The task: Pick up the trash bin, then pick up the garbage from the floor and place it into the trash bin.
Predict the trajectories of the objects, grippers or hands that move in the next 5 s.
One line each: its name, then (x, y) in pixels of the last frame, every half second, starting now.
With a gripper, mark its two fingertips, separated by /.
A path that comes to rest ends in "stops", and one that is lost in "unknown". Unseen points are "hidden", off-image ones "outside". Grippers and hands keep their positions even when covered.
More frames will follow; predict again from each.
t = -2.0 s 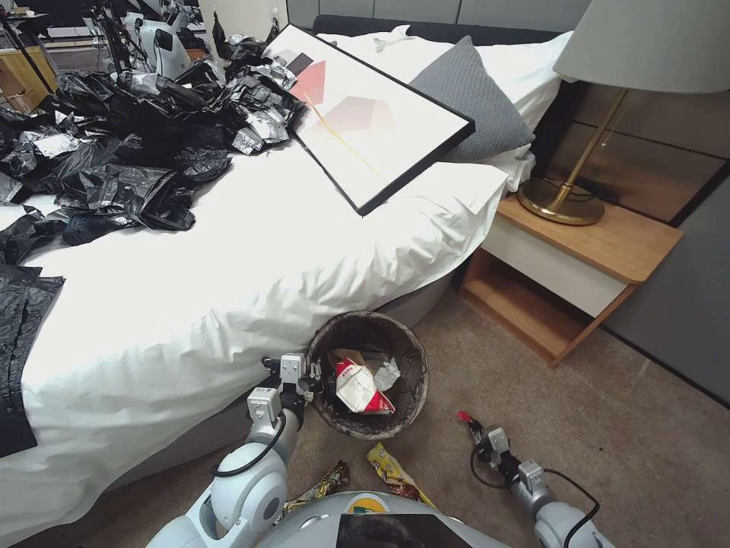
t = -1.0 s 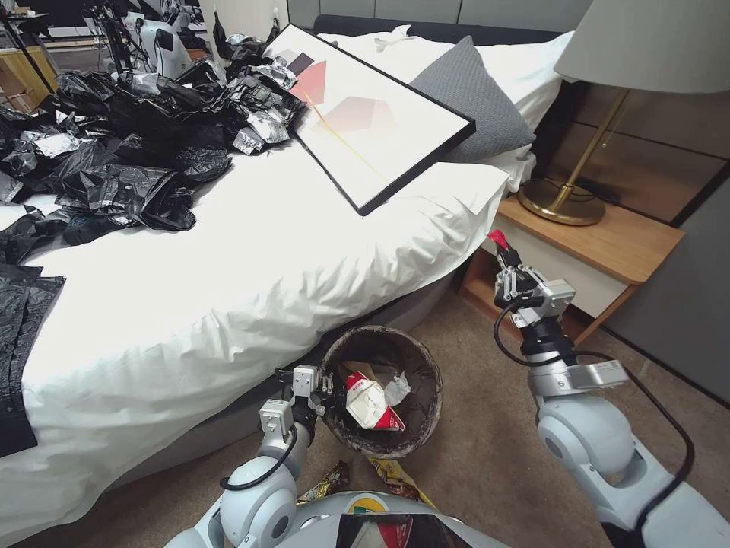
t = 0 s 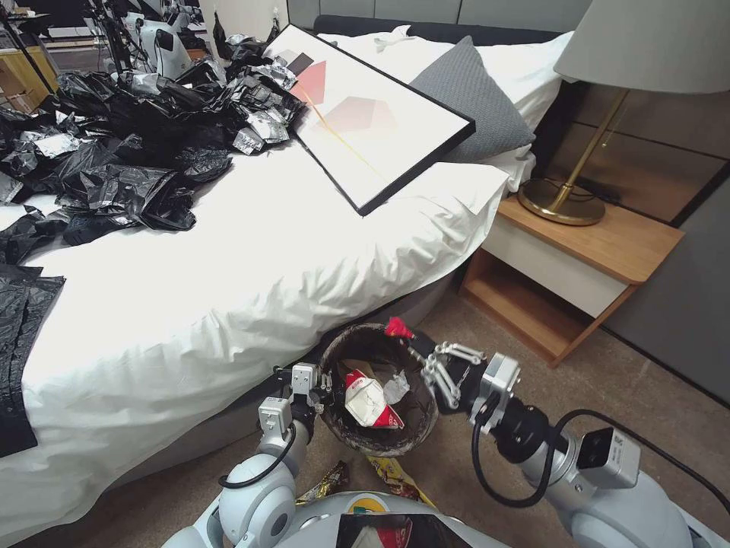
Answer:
small red wrapper: (399, 330) (379, 369) (388, 368) (384, 397) (378, 426) (378, 427) (376, 424) (374, 422) stops
yellow snack wrapper: (400, 479) (400, 479) (400, 479) (400, 479) (400, 479) (400, 479) (400, 479) (400, 479) (400, 479) (401, 473) (402, 456)
brown and gold foil wrapper: (315, 490) (315, 490) (315, 490) (315, 490) (315, 490) (315, 490) (315, 490) (315, 490) (315, 490) (316, 483) (319, 466)
robot's right gripper: (401, 330)/(401, 330) (382, 367)/(382, 367) (390, 369)/(390, 369) (400, 359)/(383, 383) (412, 346)/(379, 389) (478, 275)/(428, 297) (576, 295)/(512, 293) (577, 343)/(516, 332) (567, 343)/(508, 334) stops

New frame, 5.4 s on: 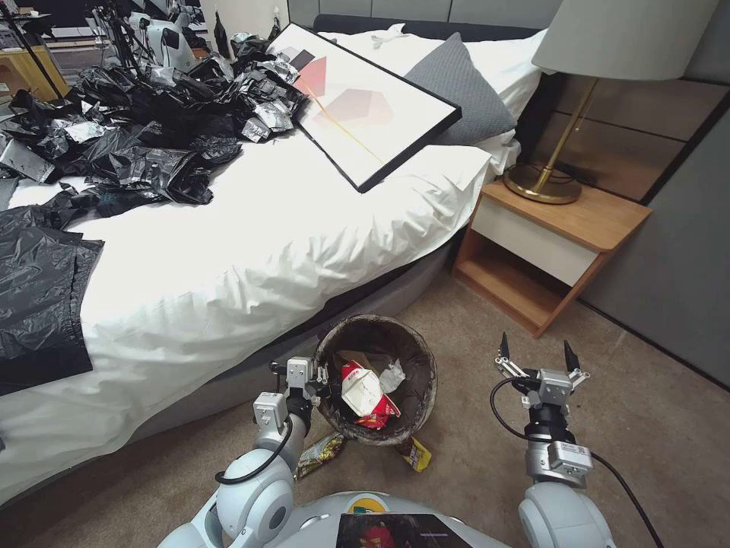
yellow snack wrapper: (403, 442) (402, 433) (402, 423) (401, 421) (412, 425) (431, 431) (451, 438) stops
brown and gold foil wrapper: (322, 452) (323, 442) (325, 432) (325, 430) (331, 431) hidden hidden hidden hidden hidden hidden
robot's right gripper: (565, 342)/(506, 333) (565, 341)/(506, 333) (564, 341)/(505, 332) (565, 339)/(506, 330) (564, 338)/(506, 329) (564, 338)/(506, 329) (564, 338)/(505, 329) (565, 339)/(506, 331) (520, 361)/(477, 373) (482, 384)/(447, 399) (459, 397)/(428, 415)

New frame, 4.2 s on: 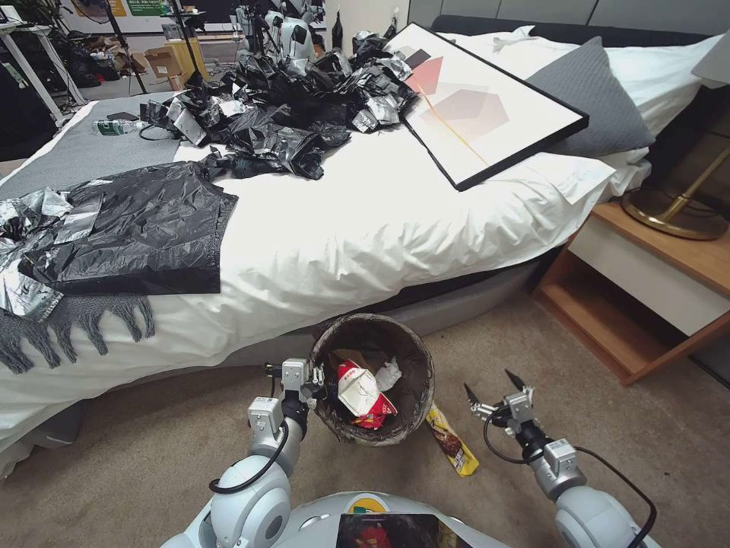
yellow snack wrapper: (451, 438) (451, 438) (451, 438) (451, 438) (450, 438) (449, 437) (449, 436) (452, 422) (478, 360) (505, 298) (471, 306)
robot's right gripper: (504, 371)/(465, 384) (468, 389)/(435, 406) (459, 403)/(427, 421) (459, 415)/(428, 432) (455, 416)/(424, 433) (456, 417)/(426, 433) (449, 419)/(432, 428) (439, 422)/(438, 423) (461, 382)/(461, 382) (492, 325)/(492, 325) (477, 263)/(477, 263)

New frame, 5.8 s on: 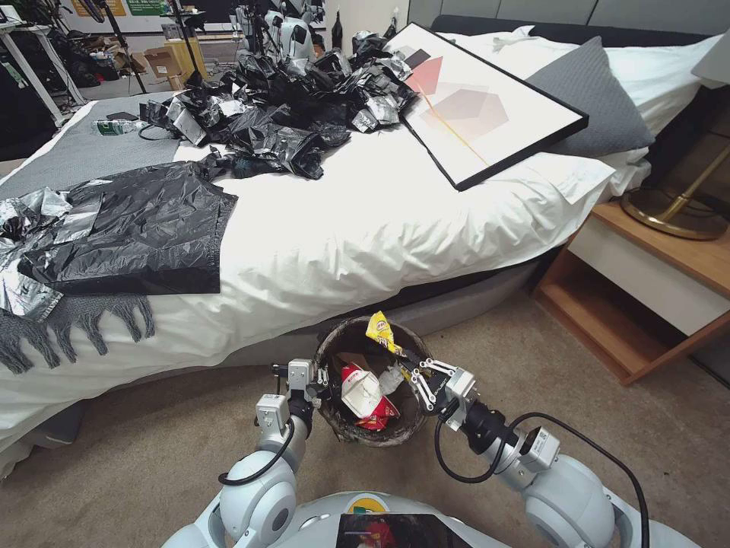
small red wrapper: (372, 421) (372, 421) (373, 421) (373, 421) (373, 421) (372, 421) (370, 423) (371, 429) (373, 434) stops
yellow snack wrapper: (394, 347) (394, 350) (394, 352) (395, 365) (395, 384) (394, 387) (393, 386) (394, 389) (395, 393) stops
robot's left gripper: (329, 354)/(330, 354) (328, 353)/(329, 353) (328, 353)/(329, 353) (328, 353)/(330, 353) (328, 352)/(329, 352) (328, 353)/(329, 353) (325, 353)/(326, 353) (324, 357)/(325, 357) (325, 363)/(326, 363) stops
robot's right gripper: (392, 348)/(392, 348) (392, 356)/(392, 356) (394, 352)/(388, 358) (404, 345)/(379, 371) (409, 340)/(375, 376) (477, 274)/(429, 292) (574, 284)/(510, 285) (562, 325)/(503, 319) (560, 327)/(501, 321) stops

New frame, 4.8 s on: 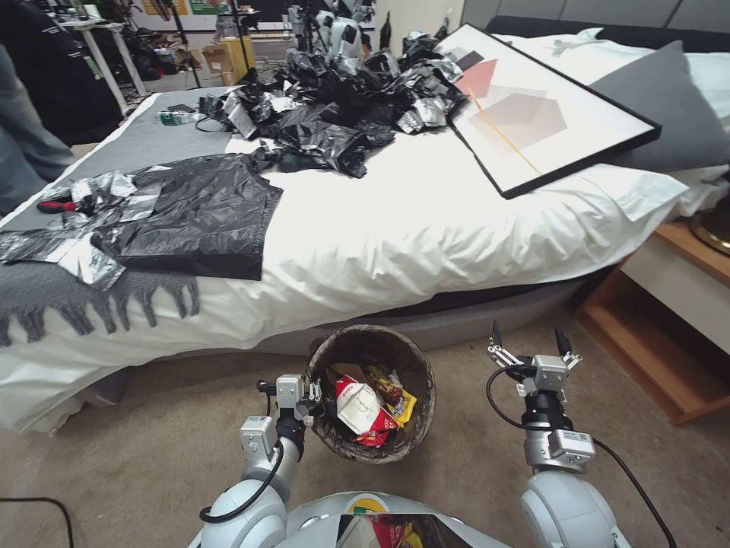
robot's right gripper: (555, 326)/(497, 321) (553, 326)/(495, 321) (552, 327)/(493, 322) (549, 328)/(491, 324) (546, 328)/(489, 324) (542, 329)/(486, 325) (540, 329)/(485, 325) (545, 322)/(489, 327) (511, 328)/(469, 349) (484, 355)/(456, 386) (483, 369)/(457, 401)

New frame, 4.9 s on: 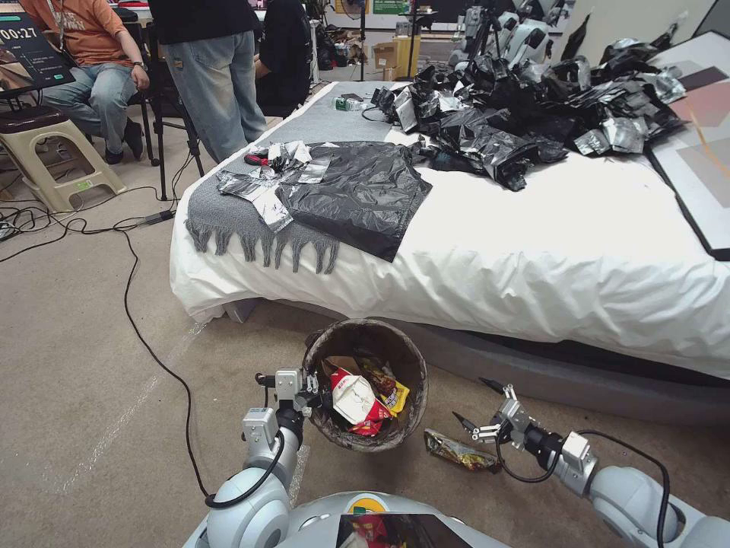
brown and gold foil wrapper: (462, 452) (462, 452) (462, 452) (462, 452) (462, 452) (462, 452) (457, 456) (464, 451) (476, 388) (488, 325) (488, 272)
robot's right gripper: (483, 365)/(457, 398) (476, 390)/(452, 423) (465, 410)/(443, 443) (454, 428)/(431, 459) (458, 433)/(435, 462) (458, 436)/(435, 465) (450, 444)/(438, 459) (445, 443)/(445, 443) (456, 395)/(456, 395) (481, 299)/(480, 299) (490, 257)/(490, 257)

